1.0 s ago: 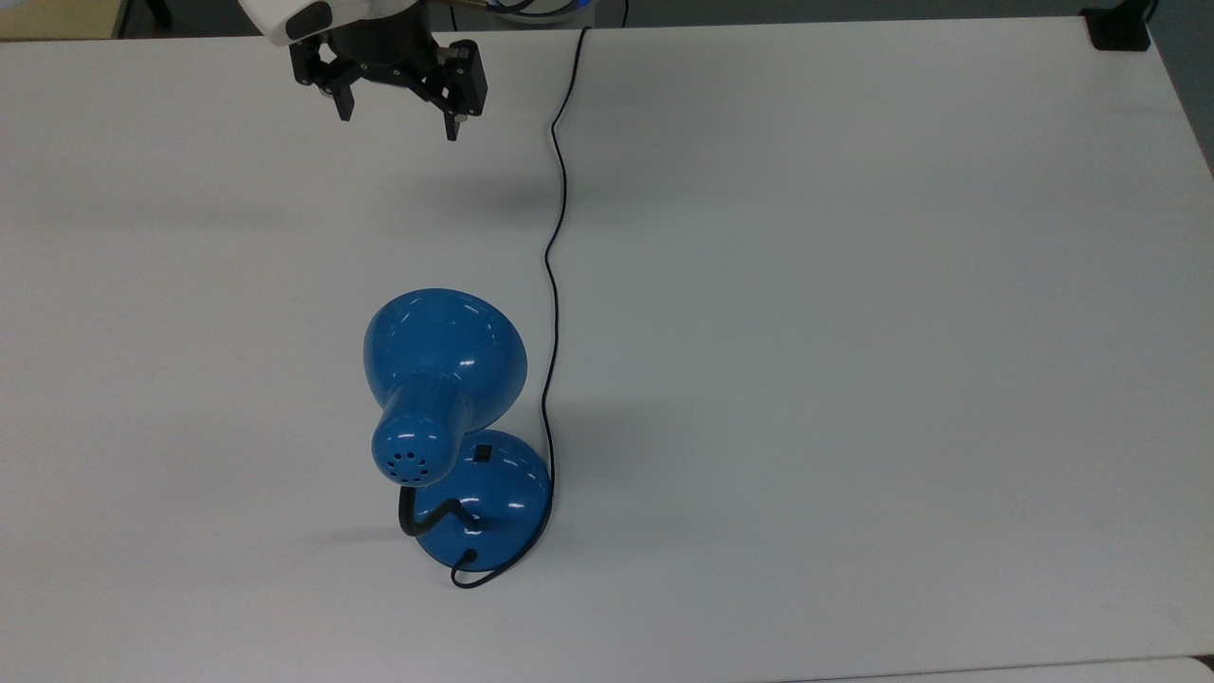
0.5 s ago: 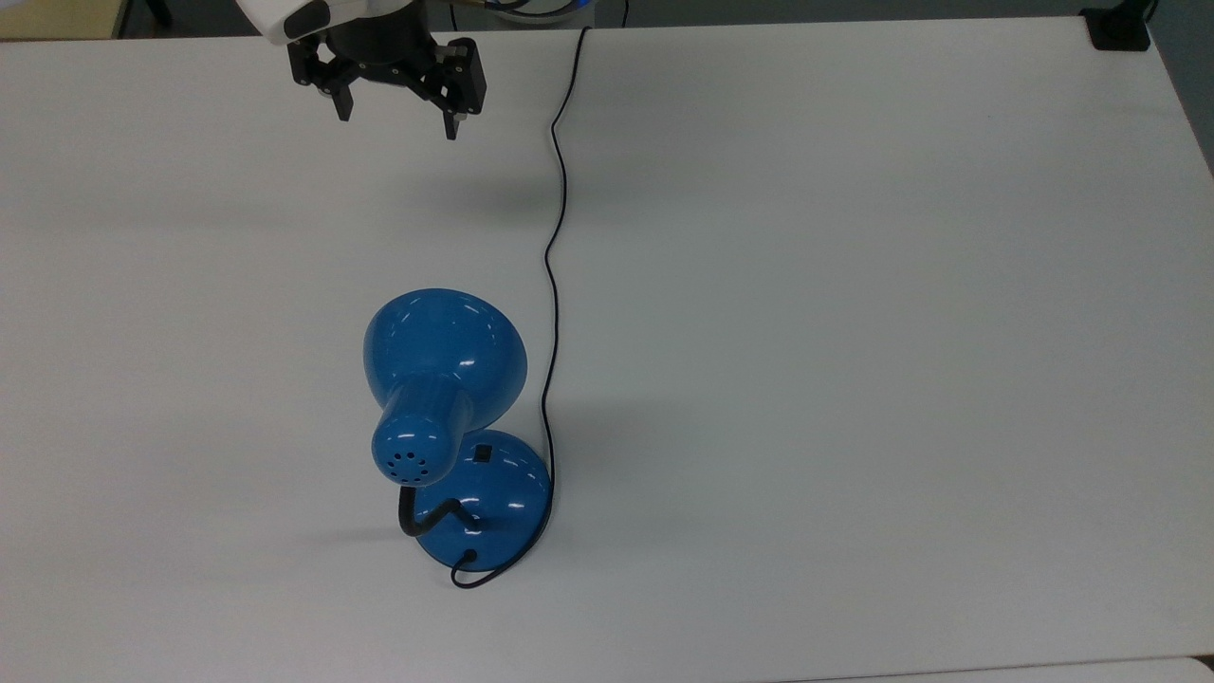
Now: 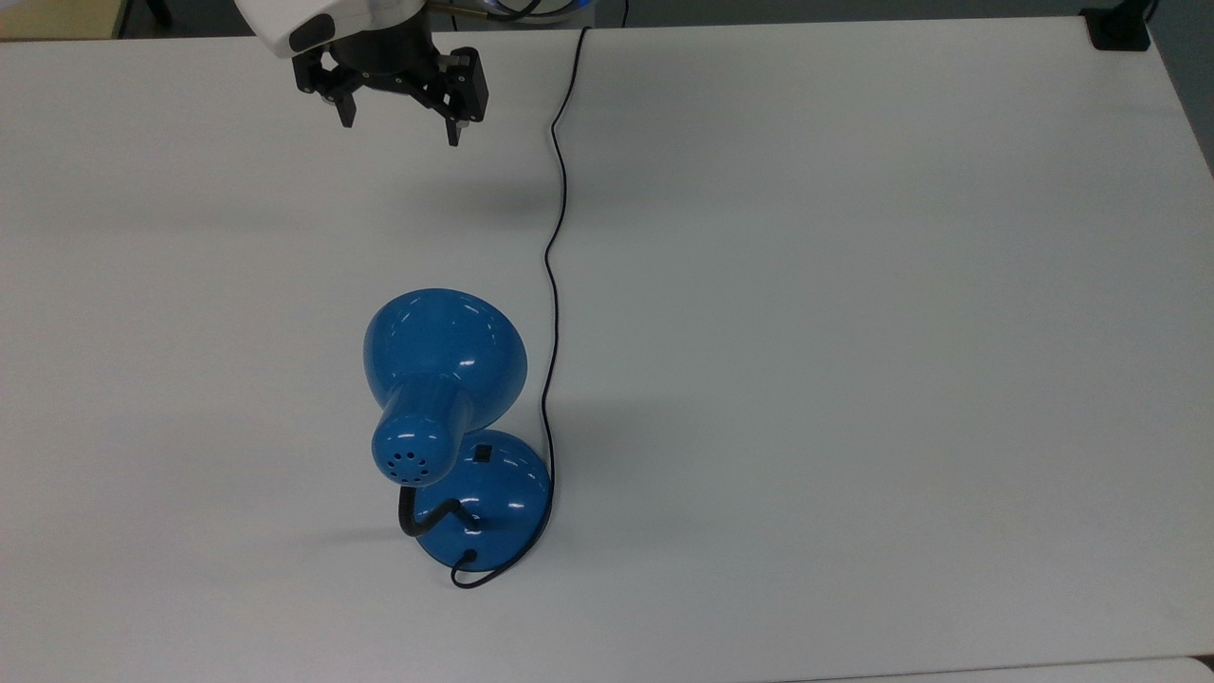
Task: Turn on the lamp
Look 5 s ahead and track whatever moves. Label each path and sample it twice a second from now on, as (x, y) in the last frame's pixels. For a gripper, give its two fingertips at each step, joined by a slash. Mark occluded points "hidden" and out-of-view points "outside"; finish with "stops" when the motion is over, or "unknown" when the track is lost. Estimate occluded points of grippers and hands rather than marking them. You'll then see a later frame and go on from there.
gripper: (356, 122)/(451, 137) (384, 137)/(434, 141) (425, 181)/(426, 182) (476, 315)/(477, 315) (479, 405)/(480, 406) (477, 447)/(477, 447) (485, 462)/(486, 462) (486, 467)/(487, 467) (487, 466)/(488, 466) (472, 281)/(479, 282) (385, 126)/(466, 137)

